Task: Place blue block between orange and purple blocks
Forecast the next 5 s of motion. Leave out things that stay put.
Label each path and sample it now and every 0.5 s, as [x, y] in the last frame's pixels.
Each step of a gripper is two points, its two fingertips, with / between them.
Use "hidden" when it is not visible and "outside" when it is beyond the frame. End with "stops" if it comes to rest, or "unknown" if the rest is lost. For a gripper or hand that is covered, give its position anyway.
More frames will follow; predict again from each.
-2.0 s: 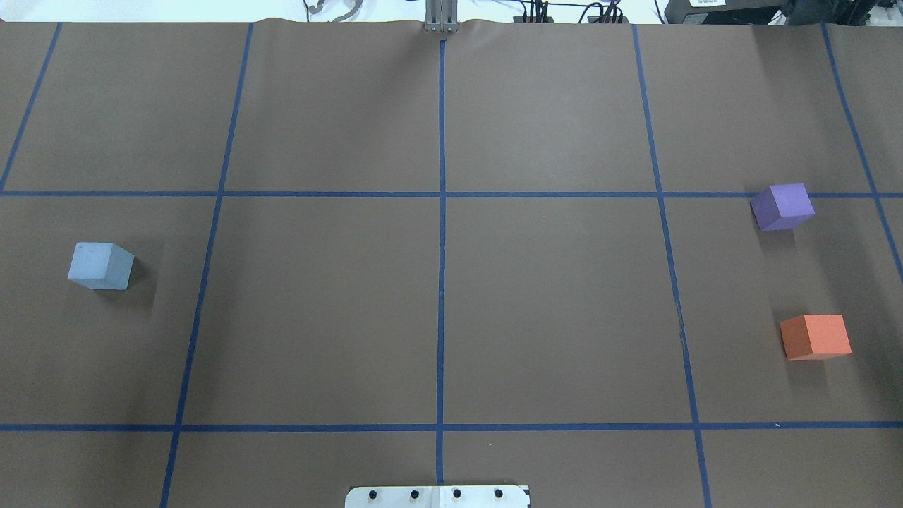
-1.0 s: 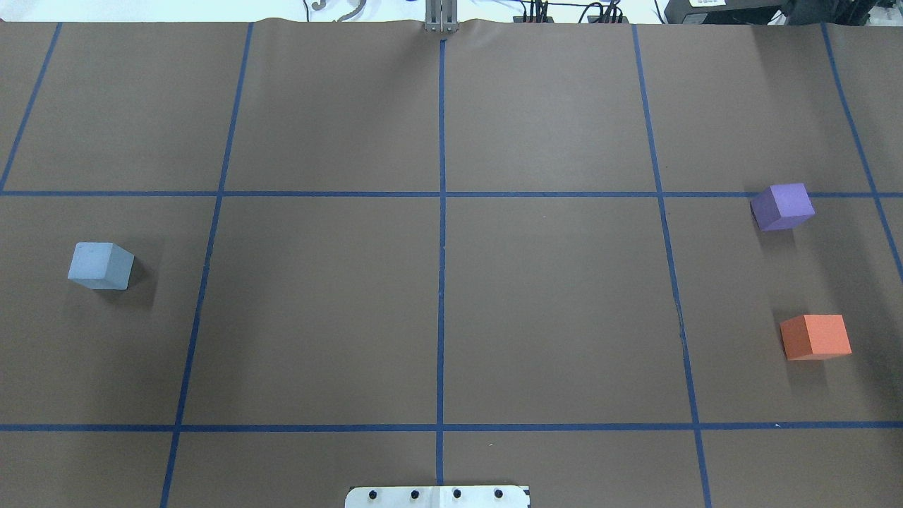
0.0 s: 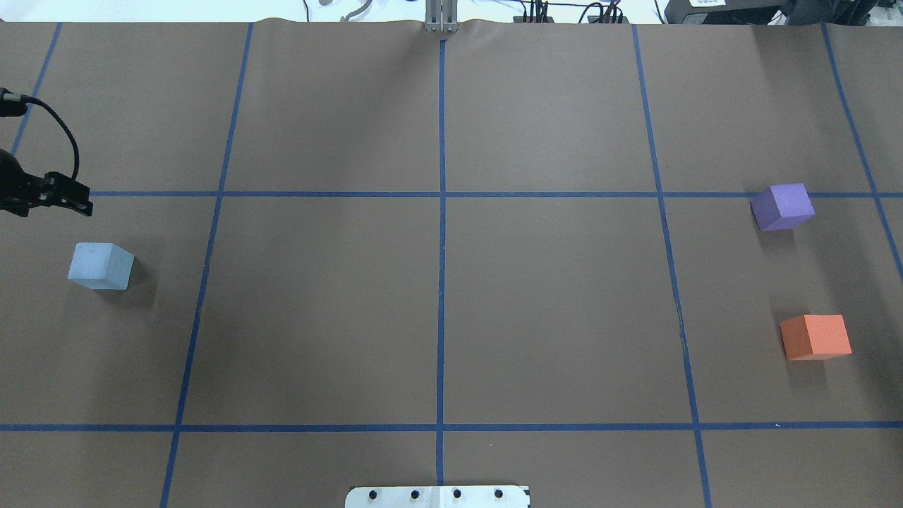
light blue block: [102, 267] [102, 267] [102, 267] [103, 266] [112, 263] [156, 236] [252, 194] [356, 195] [415, 218] [426, 236] [437, 254]
robot's left gripper: [29, 210]/[88, 211] [42, 237]/[100, 237] [61, 257]/[117, 259] [71, 267]/[124, 270] [93, 266]/[125, 268] [127, 239]/[160, 240] [236, 188]/[271, 189] [347, 191]/[382, 190] [410, 230]/[442, 231] [420, 254]/[450, 255] [416, 249]/[466, 249]
robot's right gripper: outside outside outside outside outside outside outside [871, 104]/outside [775, 79]/[839, 95] [716, 69]/[784, 90] [695, 70]/[764, 94]

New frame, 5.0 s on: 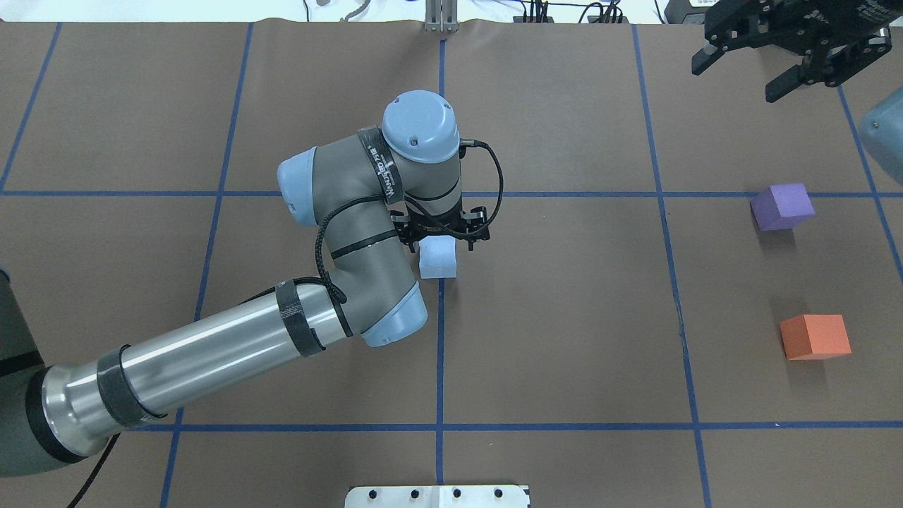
light blue block: [437, 255] [437, 255] [437, 255] [437, 255] [437, 255] [437, 255] [437, 255] [435, 255] [434, 245] [527, 186] [691, 137]
robot's left gripper: [416, 248]/[466, 247] [374, 191]/[431, 182] [281, 168]/[339, 159] [150, 169]/[209, 169] [29, 160]/[91, 167] outside/[58, 167] outside/[57, 167] outside/[59, 168] outside/[41, 172] outside outside
robot's right gripper: [694, 71]/[763, 94] [626, 89]/[698, 113] [481, 140]/[552, 155] [410, 188]/[472, 196] [404, 219]/[460, 221] [414, 237]/[467, 233] [414, 245]/[464, 241] [414, 257]/[462, 257] [413, 245]/[447, 249] [495, 182]/[536, 184] [695, 120]/[735, 119]

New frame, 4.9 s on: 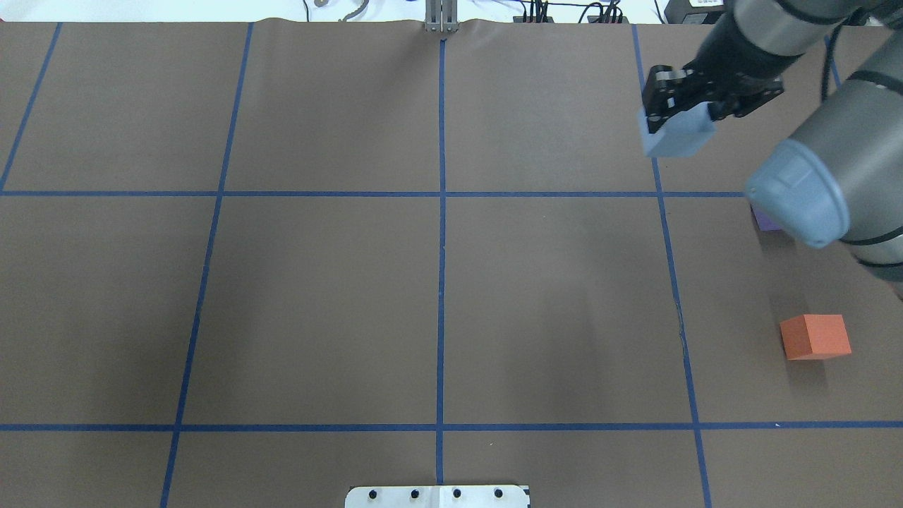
light blue block: [676, 130] [745, 161] [814, 192] [850, 223] [816, 249] [803, 261] [792, 257] [791, 256] [793, 262] stops
robot's right gripper: [652, 129]/[691, 128] [810, 131]/[849, 127] [860, 190]/[896, 185] [834, 226]/[868, 223] [799, 252]/[831, 250] [787, 264]/[818, 261] [776, 259]/[806, 257] [774, 257]/[804, 256] [779, 261]/[811, 261] [779, 264]/[829, 263] [803, 234]/[859, 232]

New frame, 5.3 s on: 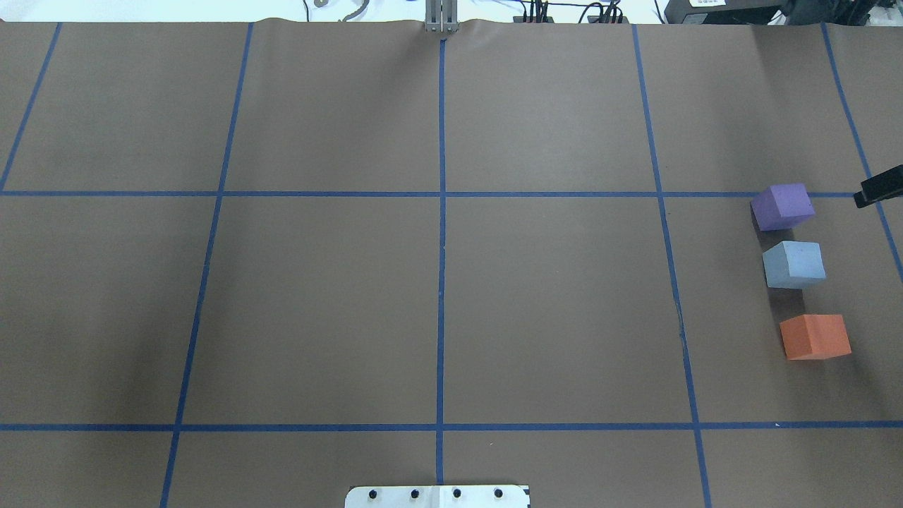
robot's right gripper: [863, 200]/outside outside outside outside outside outside stops

